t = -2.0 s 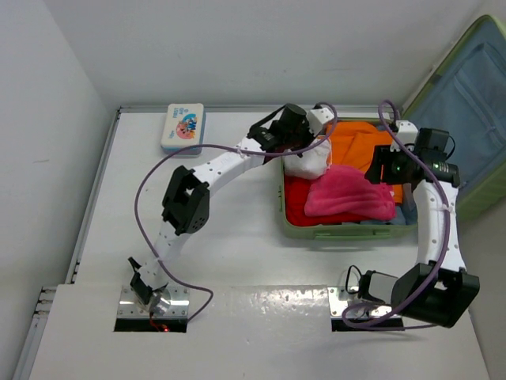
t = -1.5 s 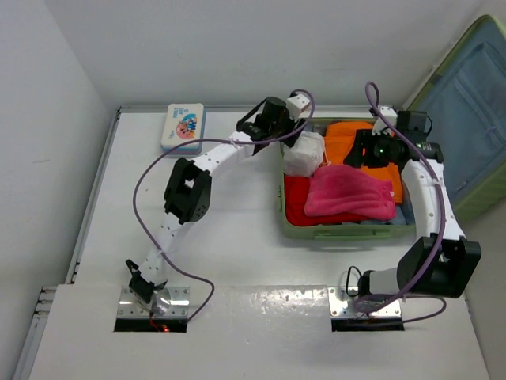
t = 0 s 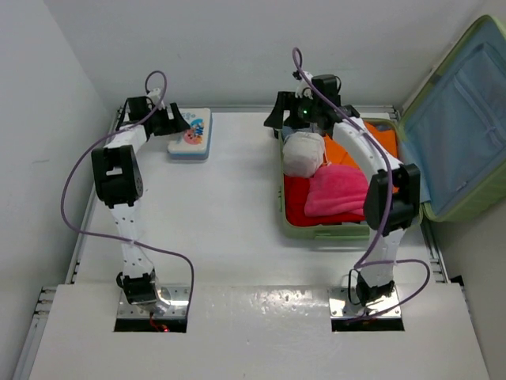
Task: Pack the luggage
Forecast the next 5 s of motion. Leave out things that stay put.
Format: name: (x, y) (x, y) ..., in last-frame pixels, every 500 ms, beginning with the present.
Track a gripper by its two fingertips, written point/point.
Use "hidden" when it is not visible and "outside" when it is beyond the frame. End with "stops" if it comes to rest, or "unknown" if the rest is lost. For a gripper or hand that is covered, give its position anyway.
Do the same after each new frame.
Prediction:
first aid box: (191, 134) (196, 159) (198, 170) (196, 170) (208, 174) (210, 179) (278, 163) (357, 145) (349, 160) (352, 165) (361, 168)
robot's left gripper: (173, 131)/(189, 128) (182, 163)/(195, 158) (177, 180)/(189, 169) (179, 181)/(186, 169) (200, 185)/(206, 176) (188, 186)/(196, 175) (174, 150)/(190, 148) (220, 141)/(237, 148) (219, 146)/(237, 153) (222, 147)/(241, 154) (211, 144)/(232, 149)
robot's right gripper: (267, 122)/(284, 122) (234, 140)/(250, 140) (211, 170)/(231, 175) (205, 170)/(216, 181) (207, 173)/(215, 183) (206, 175)/(212, 185) (249, 133)/(259, 136) (348, 152)/(363, 155) (342, 161)/(356, 168) (360, 139)/(384, 146) (392, 117)/(422, 113)

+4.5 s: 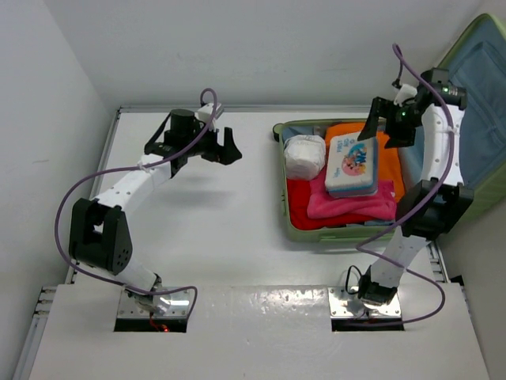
green hard-shell suitcase: (400, 151) (400, 151) (400, 151) (386, 156) (371, 161) (356, 166) (354, 166) (354, 166) (354, 166) (354, 166) (330, 161)
robot's left gripper: (222, 147)/(241, 154) (211, 144)/(232, 149) (209, 142)/(230, 149) (209, 141)/(230, 148) (205, 140)/(228, 146) (206, 153)/(227, 157) (251, 164)/(262, 164) (269, 139)/(280, 138) (275, 139)/(281, 138) (275, 142)/(283, 142) (272, 140)/(273, 140)
robot's right gripper: (360, 139)/(384, 146) (392, 117)/(422, 113) (480, 79)/outside outside (315, 162)/(328, 127) (359, 122)/(392, 103) (426, 142)/(458, 144) (423, 147)/(454, 149) (420, 150)/(452, 151) (419, 151)/(451, 152) (405, 155)/(436, 154)

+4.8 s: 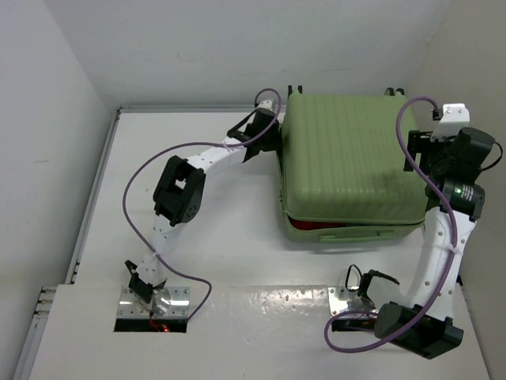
green hard-shell suitcase: (354, 166) (291, 152) (236, 139) (232, 137) (234, 136) (236, 135) (236, 135) (236, 136) (239, 136) (244, 137) (244, 137)
robot's left gripper: (277, 142)/(278, 141) (236, 131)/(237, 131) (170, 123)/(171, 123) (176, 122)/(177, 122) (184, 119)/(185, 120) stops
robot's right gripper: (413, 152)/(445, 152) (391, 161)/(419, 160) (371, 183)/(380, 180) (327, 180)/(333, 169) (325, 154)/(326, 142) (308, 160)/(307, 149) (300, 161)/(300, 155) (301, 165)/(301, 165) (296, 198)/(296, 198) (329, 163)/(329, 159) (314, 156)/(314, 152)

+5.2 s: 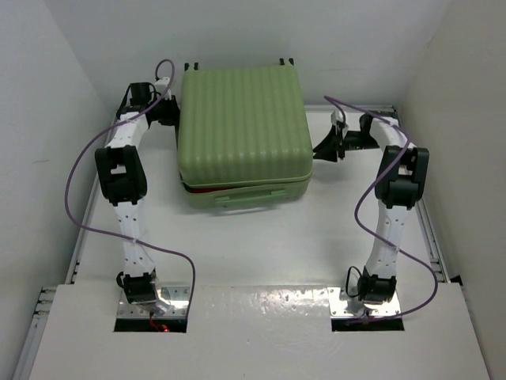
green hard-shell suitcase: (244, 137) (244, 137) (244, 137) (244, 137) (244, 137) (244, 137) (244, 137) (244, 137) (243, 137) (240, 138) (231, 143)
robot's right gripper: (313, 157)/(313, 152) (309, 161)/(308, 155) (317, 165)/(317, 158) (325, 124)/(328, 125) (321, 139)/(328, 140) (323, 168)/(329, 167) (319, 165)/(321, 162) (310, 168)/(312, 163) (306, 161)/(309, 153) (302, 156)/(302, 155) (297, 160)/(297, 157)

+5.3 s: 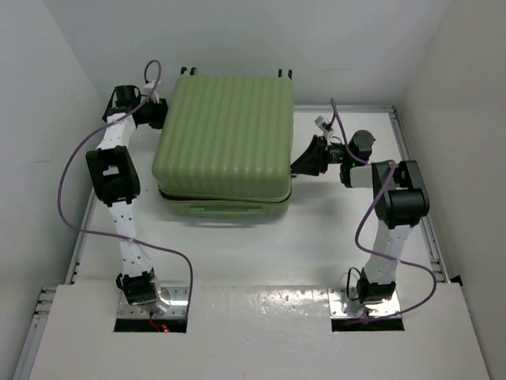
green hard-shell suitcase: (226, 146) (233, 155) (239, 164) (240, 165) (240, 165) (244, 160) (249, 153) (255, 146) (254, 145) (252, 145) (248, 147)
robot's left gripper: (175, 124)/(178, 124) (199, 117)/(206, 117) (175, 68)/(195, 70) (109, 128)/(135, 123) (125, 214)/(143, 198) (147, 223)/(160, 209) (152, 152)/(169, 141) (150, 137)/(168, 130) (168, 136)/(187, 130) (159, 140)/(181, 134) (140, 160)/(160, 148)
robot's right gripper: (290, 170)/(290, 167) (287, 201)/(285, 198) (298, 177)/(294, 169) (323, 101)/(317, 95) (336, 97)/(330, 108) (357, 98)/(379, 103) (367, 87)/(391, 87) (322, 110)/(341, 109) (297, 105)/(312, 102) (288, 102)/(302, 97) (279, 98)/(296, 89)

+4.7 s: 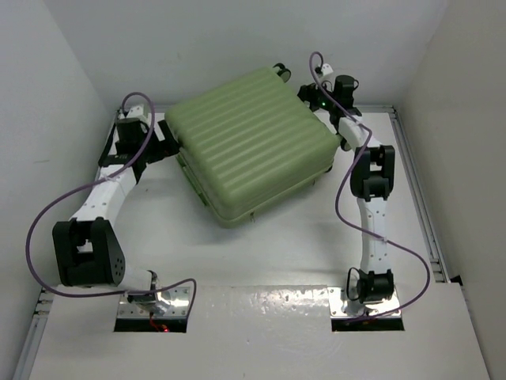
green hard-shell suitcase: (251, 145) (246, 149) (247, 148) (247, 148) (248, 147) (248, 146) (248, 146) (248, 146) (240, 141) (231, 133) (228, 125)
robot's left gripper: (154, 152)/(178, 144) (145, 181)/(162, 168) (173, 180)/(189, 168) (176, 181)/(187, 171) (184, 168)/(185, 168) (185, 169)/(186, 168) (185, 169)/(185, 168) (184, 169)/(184, 168) (171, 163)/(172, 162) (167, 144)/(168, 143) (166, 140)/(167, 140)
robot's right gripper: (285, 103)/(300, 96) (281, 94)/(299, 86) (324, 73)/(346, 66) (324, 141)/(338, 135) (312, 180)/(321, 175) (304, 189)/(315, 183) (308, 180)/(312, 179) (308, 181)/(308, 181) (319, 176)/(319, 176) (311, 145)/(311, 145) (290, 116)/(290, 116)

